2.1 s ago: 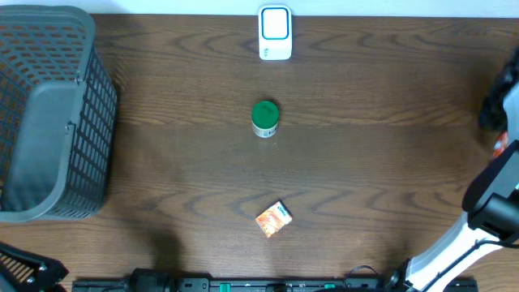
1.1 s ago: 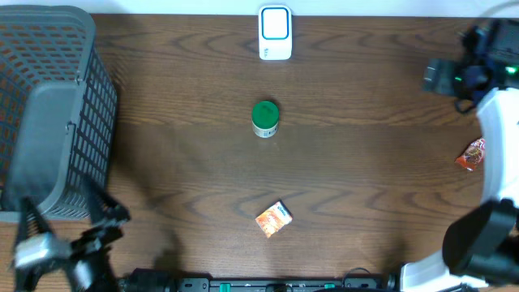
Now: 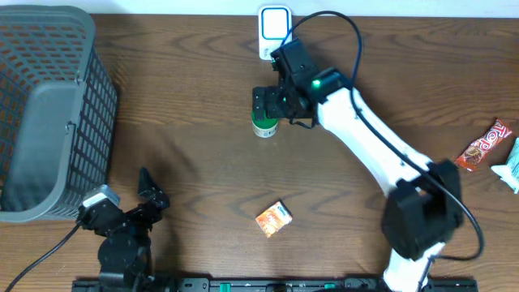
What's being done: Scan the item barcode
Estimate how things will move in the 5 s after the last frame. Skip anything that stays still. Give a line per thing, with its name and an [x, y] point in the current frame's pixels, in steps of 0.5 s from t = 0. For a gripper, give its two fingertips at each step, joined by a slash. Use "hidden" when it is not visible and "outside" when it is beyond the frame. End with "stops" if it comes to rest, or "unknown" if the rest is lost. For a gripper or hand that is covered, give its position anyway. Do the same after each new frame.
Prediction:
green-lidded jar: [265, 119] [265, 119] [265, 119] [267, 122] [273, 131] [279, 139] [282, 144] [283, 145] [283, 147] [283, 150] [282, 157]
robot's left gripper: [105, 190]/[143, 169] [127, 191]/[161, 173] [133, 192]/[173, 183] [137, 195]/[176, 185] stops
robot's right gripper: [255, 107]/[292, 106] [241, 102]/[278, 100] [242, 101]/[278, 100] [244, 113]/[279, 113] [250, 121]/[281, 124] [262, 129]/[283, 130] [272, 148]/[300, 149] [268, 146]/[298, 148] [269, 149]/[296, 151] [274, 159]/[297, 159] [266, 159]/[291, 159]

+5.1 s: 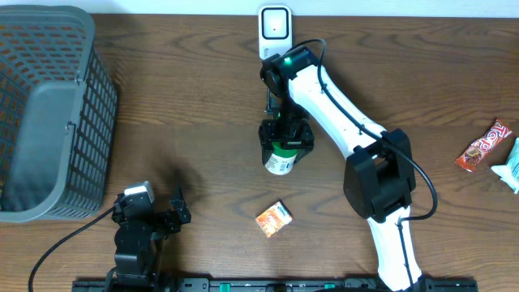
green-lidded jar: [282, 158] [271, 119] [264, 96] hidden [292, 64] [303, 90] [305, 95] [305, 95] [305, 95] [305, 95] [295, 82]
robot's right gripper: [267, 162]/[292, 162] [259, 151]/[283, 150] [249, 62]/[273, 56] [268, 15]/[292, 13] [271, 9]/[299, 5] [273, 29]/[305, 23] [291, 71]/[323, 68] [284, 88]/[322, 86] [291, 93]/[327, 89] [291, 100]/[319, 96] [297, 102]/[320, 98]

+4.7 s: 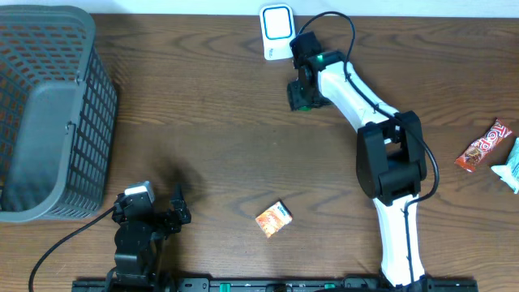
green-lidded jar: [305, 95] [289, 74] [273, 53] [261, 34] [270, 28] [274, 20] [282, 23] [349, 65] [416, 107] [463, 146] [505, 184]
robot's right gripper: [296, 103]/[318, 99] [290, 95]/[313, 94] [263, 60]/[282, 70] [246, 28]/[253, 47] [262, 18]/[262, 40] [266, 2]/[263, 25] [249, 6]/[250, 28] [278, 58]/[302, 72] [410, 100]/[432, 112] [487, 147]/[510, 168] [455, 93]/[488, 122]

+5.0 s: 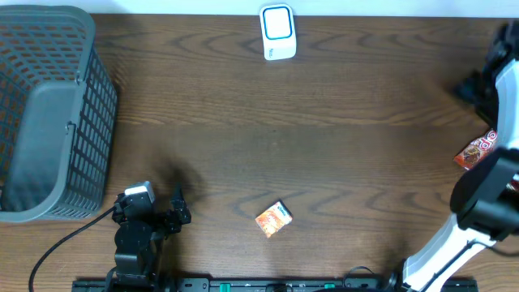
small orange packet: [273, 219] [273, 219] [273, 219] [273, 219] [273, 219] [283, 205] [290, 176] [291, 164] stops
robot's right gripper: [455, 93]/[488, 122] [288, 151]/[326, 149] [246, 217]/[278, 193] [256, 227]/[285, 202] [261, 233]/[288, 212] [268, 206]/[291, 198] [279, 162]/[306, 161] [274, 164]/[310, 164] [265, 168]/[302, 172] [277, 152]/[313, 158] [273, 157]/[309, 159]

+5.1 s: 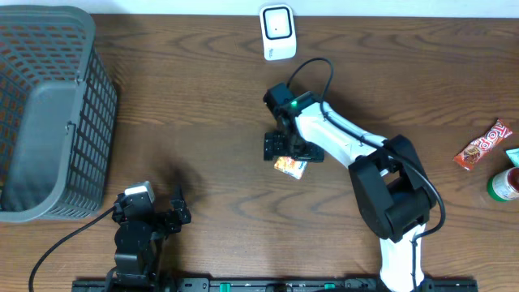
small orange packet: [291, 164] [291, 164] [291, 164] [295, 181] [300, 202] [296, 195] [282, 151] hidden hidden [280, 8] hidden
robot's right gripper: [273, 158]/[309, 159] [275, 169]/[310, 171] [273, 160]/[305, 167] [280, 171]/[301, 175] [290, 209]/[311, 211] [284, 197]/[301, 198] [266, 99]/[284, 95] [263, 31]/[282, 26] [267, 3]/[285, 0] [270, 9]/[288, 7] [299, 34]/[314, 32]

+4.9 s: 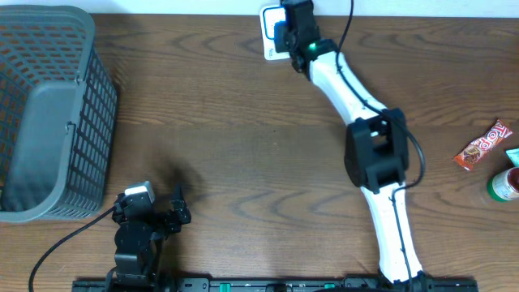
small orange packet: hidden [397, 62] [461, 113] [463, 118] stops
robot's right gripper: [284, 29]/[300, 27] [400, 60]/[419, 60] [453, 105]/[483, 119] [433, 68]/[471, 88] [447, 81]/[511, 92] outside [503, 257]/outside [422, 162]/[485, 160] [385, 157]/[436, 152] [370, 166]/[414, 163] [370, 167]/[413, 163]

